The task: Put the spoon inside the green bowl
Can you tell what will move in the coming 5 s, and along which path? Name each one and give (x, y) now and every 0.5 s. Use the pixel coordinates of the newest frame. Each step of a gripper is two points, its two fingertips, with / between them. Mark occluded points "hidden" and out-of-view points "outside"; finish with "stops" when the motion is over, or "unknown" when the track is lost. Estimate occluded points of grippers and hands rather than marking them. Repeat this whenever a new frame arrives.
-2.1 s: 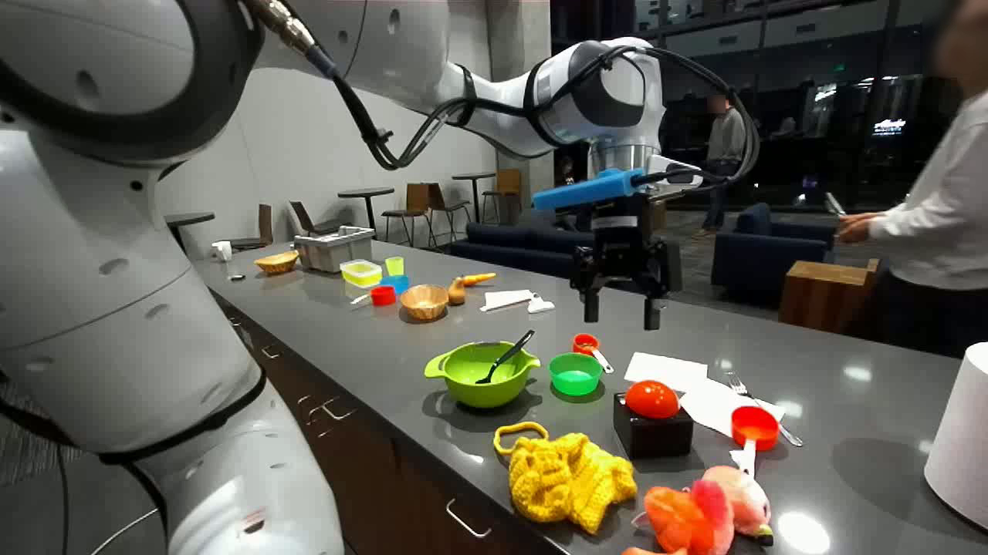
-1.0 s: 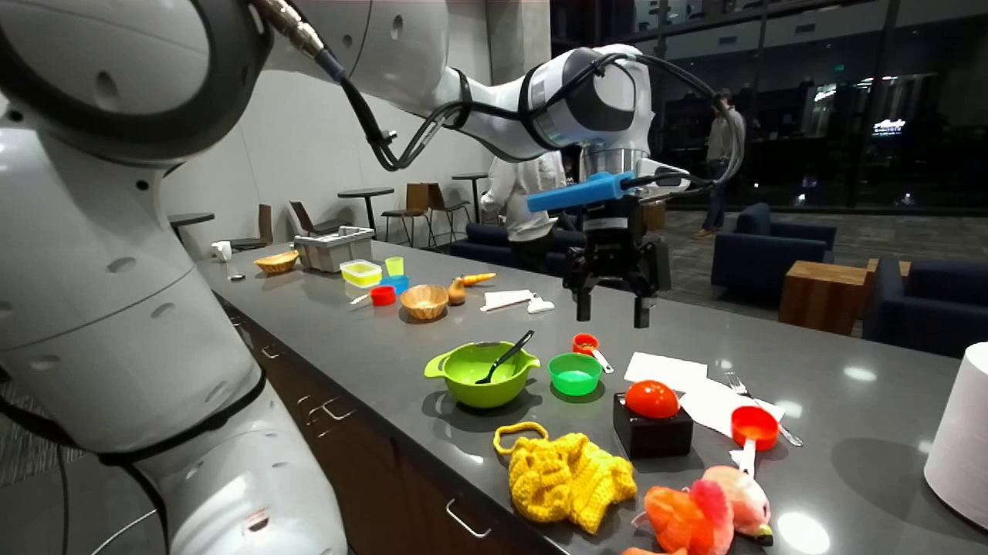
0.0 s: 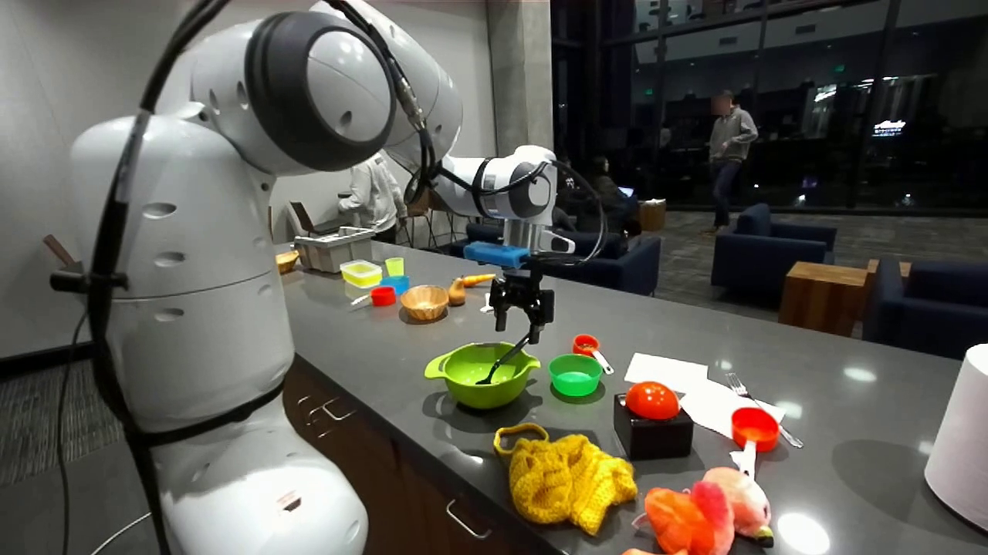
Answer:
black spoon: (503, 359) (503, 359) (503, 359) (503, 359) (503, 359) (503, 359) (502, 360) (499, 359) (503, 348) (533, 320) (573, 304)
gripper: (533, 343)/(502, 331) (520, 344)/(490, 334) (523, 341)/(493, 331) (538, 338)/(508, 329) (545, 344)/(515, 334) (541, 349)/(523, 343) (531, 348)/(529, 348) (527, 346)/(526, 346) (534, 326)/(533, 326) (562, 291)/(561, 291) (608, 268)/(607, 268)

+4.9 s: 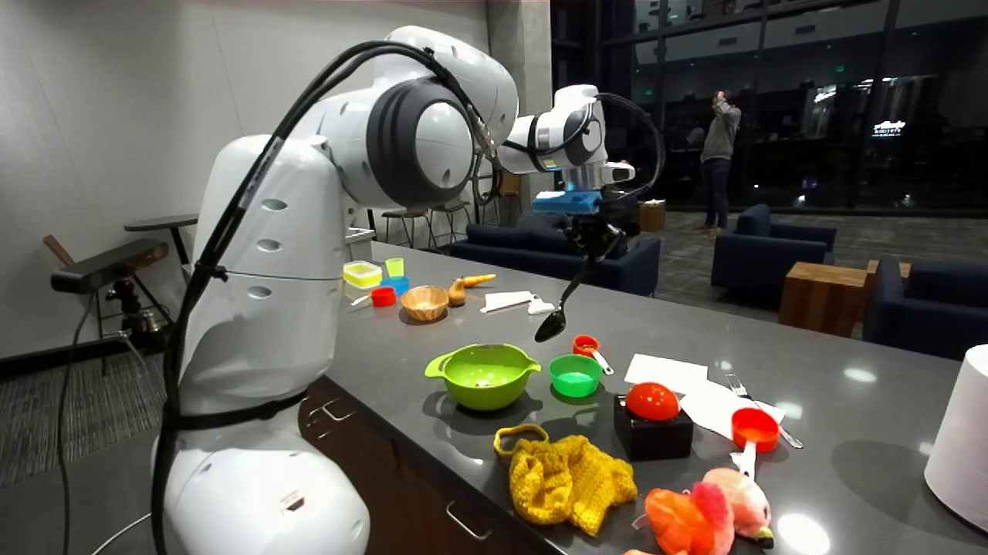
black spoon: (563, 302) (598, 309) (604, 319) (595, 340) (585, 352) (581, 355) (586, 360) stops
gripper: (597, 270)/(596, 270) (635, 272)/(634, 271) (648, 288)/(647, 287) (634, 313)/(633, 312) (627, 325)/(626, 324) (621, 327)/(620, 326) (625, 338)/(613, 328) (628, 347)/(596, 328) (600, 353)/(562, 339) (545, 332)/(509, 325) (558, 298)/(518, 301)

